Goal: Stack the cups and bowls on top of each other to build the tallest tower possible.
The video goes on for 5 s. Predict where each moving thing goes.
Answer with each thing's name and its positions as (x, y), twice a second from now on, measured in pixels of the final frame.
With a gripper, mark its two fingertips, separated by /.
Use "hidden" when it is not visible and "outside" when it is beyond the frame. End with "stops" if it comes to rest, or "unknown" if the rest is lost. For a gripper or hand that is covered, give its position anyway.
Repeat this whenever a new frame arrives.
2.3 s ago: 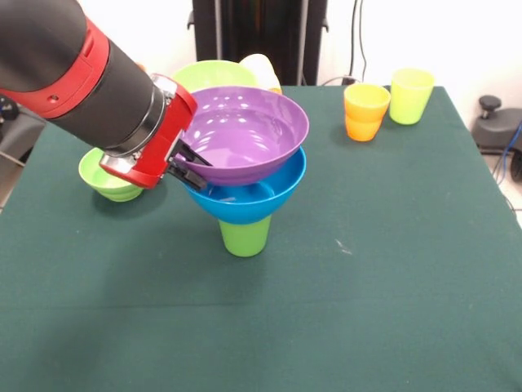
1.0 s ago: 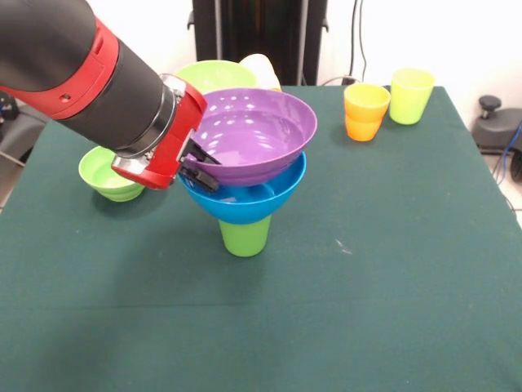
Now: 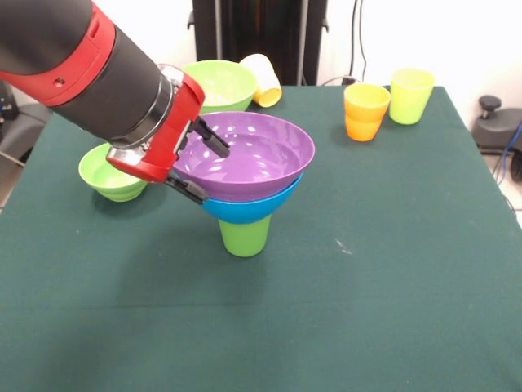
gripper: (225, 156)/(209, 189) (226, 159)/(210, 193) (238, 167)/(223, 201) (243, 159)/(227, 193) (240, 132)/(224, 166) (291, 88)/(272, 122) (401, 87)/(377, 112) (421, 106)/(400, 130) (362, 117)/(341, 138) (339, 121)/(319, 142) (335, 122)/(316, 143)

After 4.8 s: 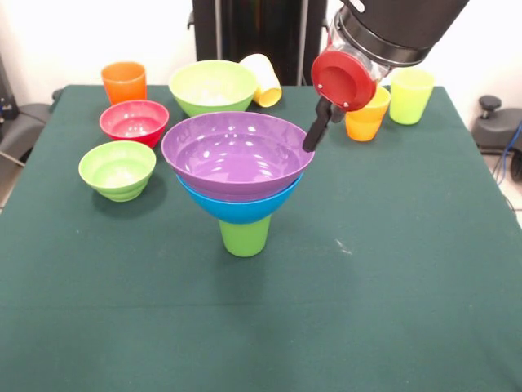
gripper: (334, 122)/(315, 143) (340, 122)/(322, 143) (359, 120)/(343, 141) (355, 112)/(340, 133) (356, 111)/(341, 133) (372, 117)/(359, 141) (386, 122)/(374, 146) (393, 115)/(381, 139) (382, 100)/(371, 123) (367, 91)/(357, 113) (358, 82)/(349, 103)

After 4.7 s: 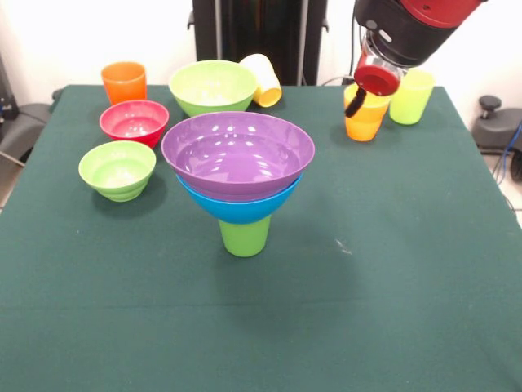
gripper: (362, 86)/(353, 108) (357, 81)/(349, 103) (361, 91)/(353, 112) (367, 104)/(360, 125) (372, 105)/(366, 127) (375, 106)/(369, 128) (372, 106)/(367, 127) (368, 105)/(362, 126) (367, 104)/(361, 125) (365, 103)/(359, 124) (361, 91)/(355, 112)

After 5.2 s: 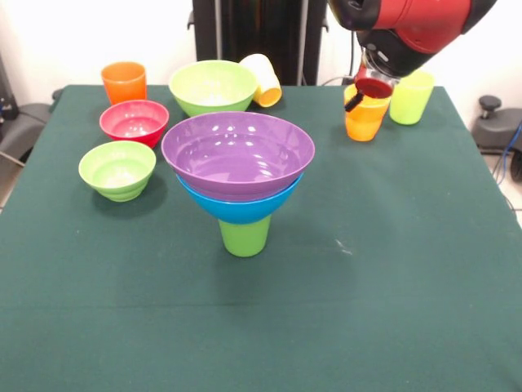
light orange cup: (365, 111) (365, 111) (365, 111) (365, 111) (365, 111) (365, 111) (365, 111) (361, 106) (361, 105) (362, 105) (359, 96)
gripper: (358, 82)/(351, 102) (359, 89)/(353, 110) (360, 103)/(355, 123) (360, 104)/(355, 123) (359, 104)/(354, 124) (355, 107)/(350, 127) (356, 112)/(351, 132) (355, 117)/(352, 129) (354, 126)/(354, 126) (354, 126)/(354, 126) (354, 119)/(354, 119)

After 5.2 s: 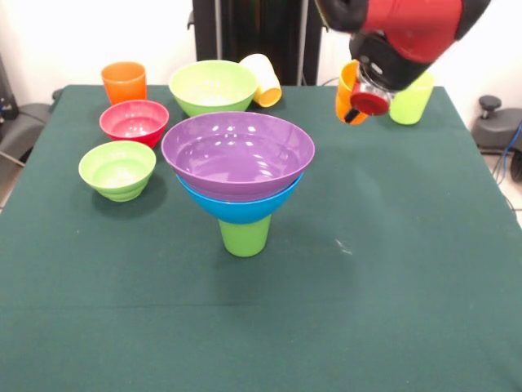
light orange cup: (358, 91) (346, 78) (318, 73) (291, 56) (275, 44) (261, 48) (246, 54) (241, 58) (248, 67) (246, 69) (245, 73)
gripper: (351, 114)/(351, 114) (336, 101)/(336, 101) (306, 96)/(306, 96) (268, 82)/(268, 82) (255, 67)/(255, 67) (239, 75)/(239, 75) (219, 78)/(219, 78) (218, 82)/(218, 82) (225, 92)/(225, 92) (224, 95)/(224, 95) (224, 99)/(224, 99)

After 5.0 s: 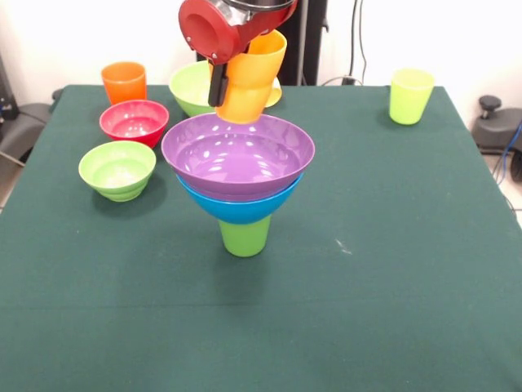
light orange cup: (245, 73) (248, 96) (250, 115) (251, 116) (249, 119) (233, 124) (206, 129) (199, 131) (220, 133) (241, 137) (246, 145)
gripper: (224, 99)/(224, 99) (227, 120)/(227, 120) (229, 139)/(229, 139) (230, 140)/(230, 140) (231, 142)/(231, 142) (215, 147)/(215, 147) (179, 153)/(179, 153) (178, 152)/(178, 152) (199, 155)/(199, 155) (227, 158)/(227, 158) (227, 167)/(227, 167)

